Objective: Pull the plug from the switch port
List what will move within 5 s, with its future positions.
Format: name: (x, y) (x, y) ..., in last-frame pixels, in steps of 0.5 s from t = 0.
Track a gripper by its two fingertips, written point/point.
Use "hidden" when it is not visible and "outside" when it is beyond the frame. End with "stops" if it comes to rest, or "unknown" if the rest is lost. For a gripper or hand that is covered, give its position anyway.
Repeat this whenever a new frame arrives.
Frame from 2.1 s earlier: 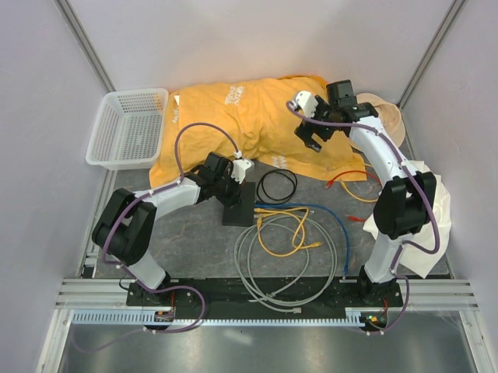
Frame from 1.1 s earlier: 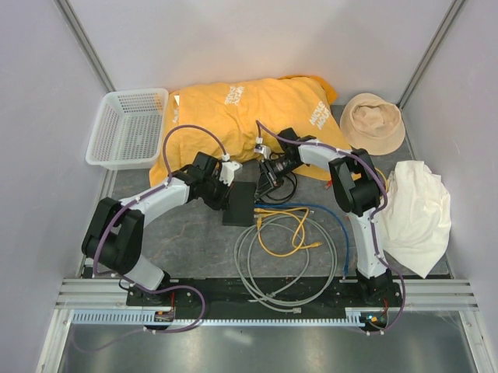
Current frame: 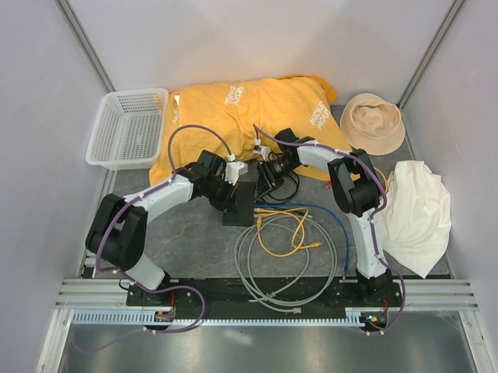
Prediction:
black coiled cable: (279, 187) (279, 187) (279, 187) (277, 187) (277, 187) (278, 187) (280, 187) (292, 181) (297, 184) (297, 186) (309, 181)
robot's left gripper: (236, 211)/(236, 211) (237, 213)/(237, 213) (237, 213)/(237, 213) (237, 212)/(237, 212) (236, 210)/(236, 210) (236, 204)/(236, 204) (236, 203)/(236, 203) (236, 202)/(236, 202) (236, 202)/(236, 202) (236, 202)/(236, 202) (240, 197)/(240, 197)
robot's right gripper: (256, 197)/(259, 196) (256, 202)/(259, 201) (257, 202)/(258, 202) (257, 202)/(257, 202) (258, 202)/(258, 201) (258, 201)/(258, 201) (263, 201)/(263, 201) (271, 191)/(271, 191) (280, 189)/(291, 177) (281, 199)/(292, 183) (291, 192)/(291, 192)

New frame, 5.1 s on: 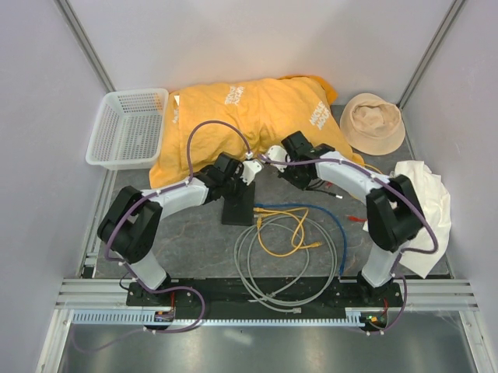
black coiled cable: (313, 180) (353, 154) (357, 187) (357, 184) (357, 184) (357, 184) (357, 184) (357, 184) (357, 184) hidden hidden
robot's left gripper: (241, 196)/(241, 196) (241, 195)/(241, 195) (240, 197)/(240, 197) (233, 217)/(233, 217) (240, 230)/(240, 230) (248, 209)/(248, 209) (245, 203)/(245, 203) stops
robot's right gripper: (298, 185)/(298, 185) (348, 165)/(348, 165) (335, 189)/(352, 179) (289, 170)/(303, 159) (269, 185)/(280, 182) (267, 184)/(277, 181) (263, 191)/(270, 189) (258, 192)/(264, 189) (258, 195)/(264, 193) (257, 199)/(261, 197) (257, 199)/(260, 198)

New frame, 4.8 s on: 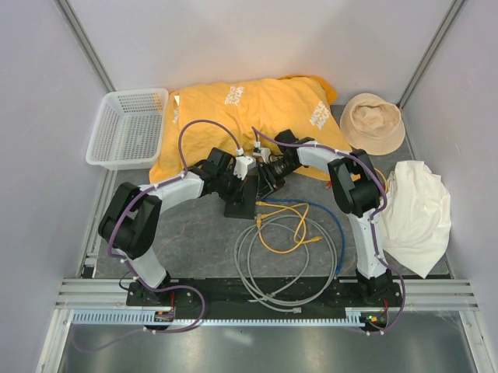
black network switch: (241, 197) (241, 197) (241, 197) (241, 197) (242, 196) (243, 194) (244, 192) (251, 185) stops
blue ethernet cable: (314, 221) (314, 221) (314, 221) (314, 221) (315, 221) (316, 220) (317, 218) (323, 217) (334, 215) (347, 174) (349, 182)
yellow ethernet cable: (281, 227) (281, 227) (281, 227) (281, 227) (281, 226) (283, 224) (284, 222) (287, 219) stops
robot's left gripper: (243, 201)/(243, 201) (243, 201)/(243, 201) (243, 201)/(243, 201) (243, 201)/(243, 201) (244, 202)/(244, 202) (244, 202)/(244, 202) (246, 201)/(246, 201) (247, 201)/(247, 201) (242, 211)/(242, 211) stops
robot's right gripper: (257, 199)/(260, 198) (258, 199)/(260, 199) (258, 199)/(259, 199) (258, 199)/(260, 199) (259, 200)/(260, 199) (259, 199)/(261, 198) (263, 194)/(264, 194) (271, 187)/(272, 187) (289, 175)/(290, 175) (335, 110)/(335, 110) (354, 143)/(354, 143)

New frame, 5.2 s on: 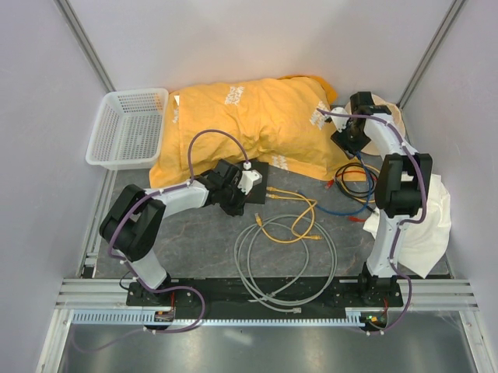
robot's left gripper: (243, 213)/(243, 213) (242, 211)/(242, 211) (239, 211)/(239, 211) (241, 207)/(241, 207) (243, 205)/(243, 205) (248, 199)/(248, 199) (250, 192)/(250, 192) stops
robot's right gripper: (349, 157)/(359, 148) (300, 163)/(310, 155) (268, 191)/(274, 188) (266, 189)/(271, 186) (266, 189)/(271, 186) (269, 187)/(273, 185) (269, 186)/(273, 184) (269, 186)/(273, 185) (268, 186)/(272, 185) stops

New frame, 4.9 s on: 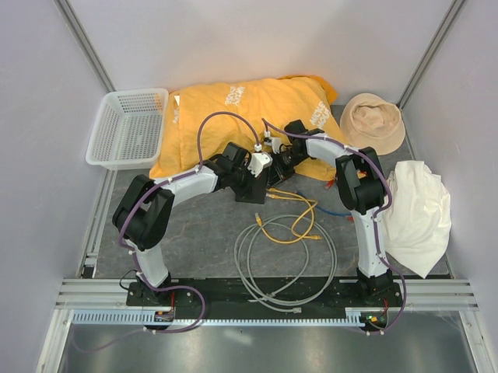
black network switch: (252, 182) (252, 182) (252, 182) (259, 181) (267, 181) (268, 182) (265, 181) stops
robot's left gripper: (250, 191)/(250, 191) (250, 191)/(250, 191) (251, 191)/(251, 191) (252, 191)/(252, 191) (253, 191)/(253, 191) (253, 191)/(253, 191) (248, 196)/(248, 196) (248, 201)/(248, 201) stops
robot's right gripper: (269, 188)/(270, 188) (269, 188)/(270, 188) (271, 187)/(271, 187) (276, 189)/(276, 189) (287, 188)/(287, 188) (288, 188)/(291, 187) (277, 190)/(282, 188) (275, 190)/(280, 189) (276, 191)/(278, 191) (277, 192)/(278, 192) (280, 193)/(281, 193)

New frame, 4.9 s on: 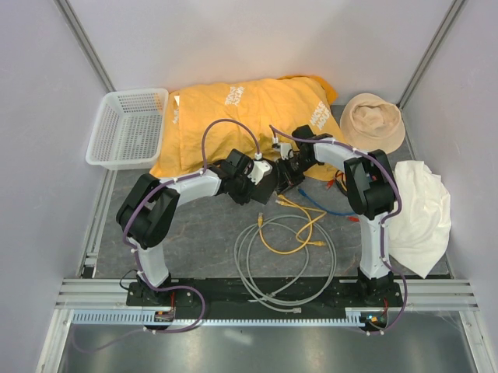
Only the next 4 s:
yellow ethernet cable: (289, 225) (292, 225) (290, 227) (291, 226) (308, 211) (331, 195) stops
yellow ethernet cable: (305, 221) (306, 221) (305, 222) (306, 221) (311, 216) (315, 210) stops
robot's left gripper: (249, 201)/(249, 201) (249, 201)/(249, 201) (249, 200)/(249, 200) (248, 200)/(248, 200) (245, 202)/(245, 202) (247, 197)/(247, 197) (240, 190)/(248, 199) (219, 152)/(238, 165) (212, 141)/(234, 153)
robot's right gripper: (280, 194)/(280, 194) (296, 190)/(297, 190) (290, 203)/(303, 194) (290, 208)/(301, 195) (305, 191)/(305, 191) (371, 136)/(371, 136) (353, 151)/(376, 143) (323, 137)/(346, 129) (315, 133)/(338, 124)

